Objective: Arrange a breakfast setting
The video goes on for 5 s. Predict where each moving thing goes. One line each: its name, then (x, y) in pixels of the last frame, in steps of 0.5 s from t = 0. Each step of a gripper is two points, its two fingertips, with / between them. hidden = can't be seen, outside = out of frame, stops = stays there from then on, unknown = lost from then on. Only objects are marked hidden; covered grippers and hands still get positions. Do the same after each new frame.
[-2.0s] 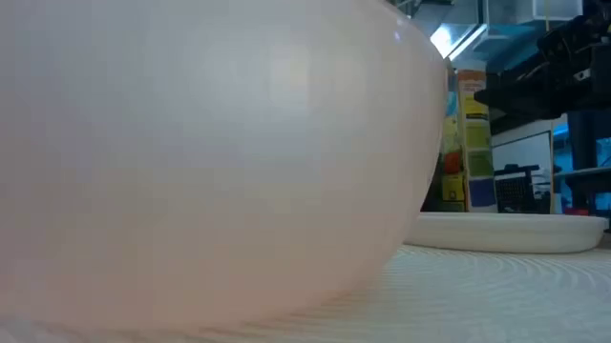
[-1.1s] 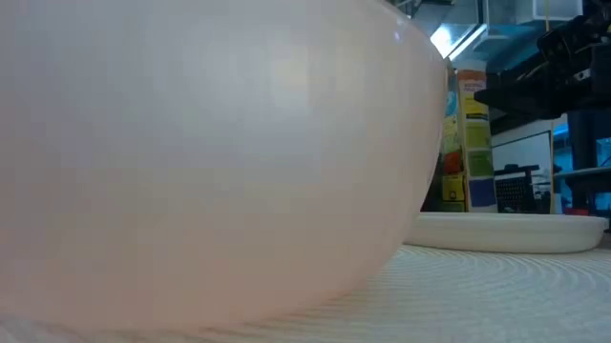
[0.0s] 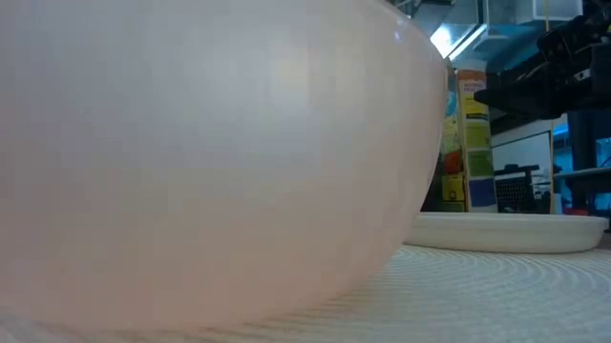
left gripper: outside outside outside outside outside outside outside outside outside (475, 32)/(406, 38) (463, 43)/(409, 51)
right gripper: (475, 95)/(476, 99) (475, 95)/(476, 99) (472, 68)/(475, 72) outside outside outside outside outside outside outside outside

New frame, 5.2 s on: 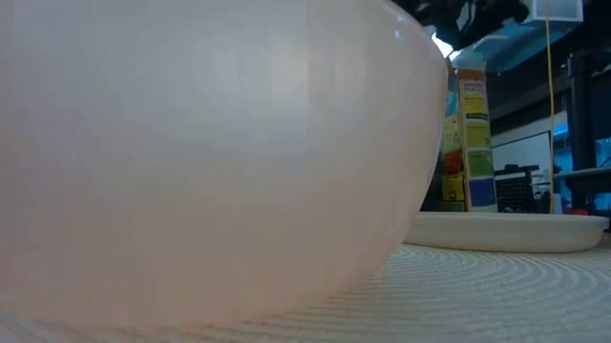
orange cereal box: (466, 145) (466, 145) (474, 142) (482, 140) (484, 136) stops
left gripper: (455, 50)/(411, 59) (462, 70)/(420, 86) (467, 69)/(422, 88) (472, 69)/(424, 90) (479, 67)/(429, 92) (487, 66)/(435, 95) (496, 66)/(442, 97) (506, 67)/(449, 100) (494, 76)/(442, 104) (484, 87)/(435, 111) (482, 96)/(434, 118)

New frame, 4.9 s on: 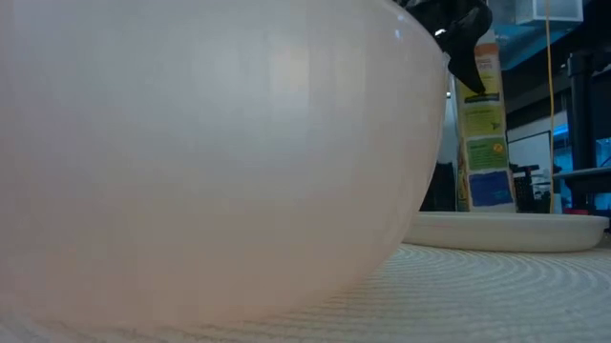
orange cereal box: (482, 133) (486, 133) (495, 128) (494, 126) (494, 124) (500, 122) (506, 121) (507, 120) (514, 97) (525, 59) (430, 22)
left gripper: (483, 94)/(434, 116) (476, 104)/(431, 124) (478, 102)/(439, 124) (489, 118)/(447, 134) (500, 135)/(454, 144) (510, 155)/(460, 156) (514, 172)/(465, 165) (499, 171)/(467, 162) (498, 141)/(472, 132) (506, 91)/(480, 84) outside

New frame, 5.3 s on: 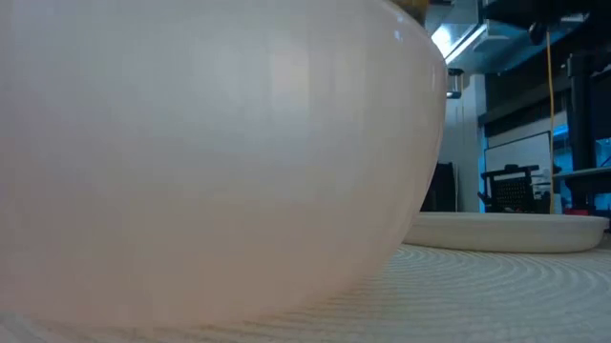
right gripper: (482, 9)/(481, 15) (469, 40)/(467, 47) (466, 45)/(464, 53) (466, 45)/(464, 52) (466, 45)/(464, 52) (466, 45)/(464, 52) (466, 45)/(464, 52) (466, 46)/(464, 53) (466, 48)/(464, 54) (464, 52)/(463, 59) (463, 55)/(462, 61)

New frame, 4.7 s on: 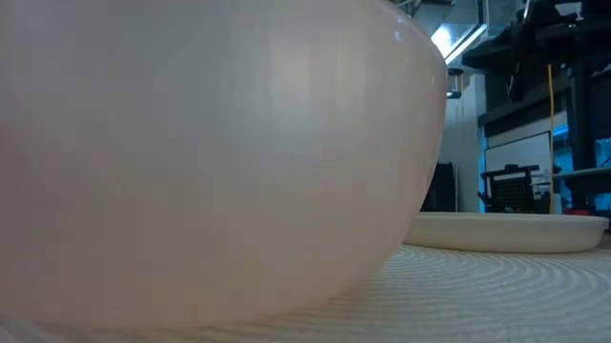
brown cereal puffs: hidden hidden hidden hidden hidden hidden hidden hidden (156, 275) (167, 269) (167, 264)
right gripper: (463, 55)/(462, 62) (463, 55)/(462, 60) (463, 54)/(462, 59) (465, 48)/(463, 53) (468, 35)/(466, 40) (472, 22)/(469, 27) (458, 28)/(455, 34) (446, 29)/(441, 38) (438, 18)/(433, 26) (436, 21)/(431, 30) (436, 29)/(431, 37)

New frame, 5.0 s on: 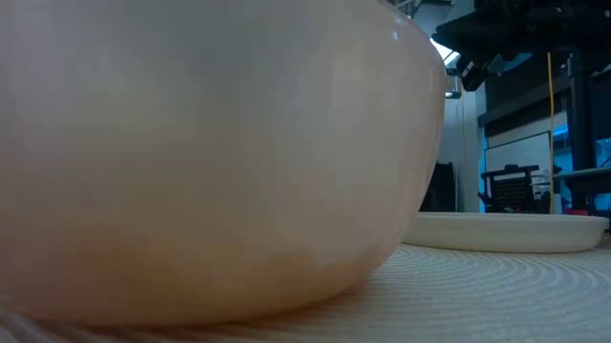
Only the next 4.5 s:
brown cereal puffs: (167, 264) (158, 245) (160, 238) (160, 238) (172, 238) stops
right gripper: (436, 29)/(431, 37) (436, 30)/(431, 38) (436, 30)/(431, 38) (438, 39)/(435, 47) (438, 45)/(436, 50) (437, 46)/(436, 51) (434, 44)/(434, 49) (428, 29)/(427, 36) (424, 13)/(421, 23) outside

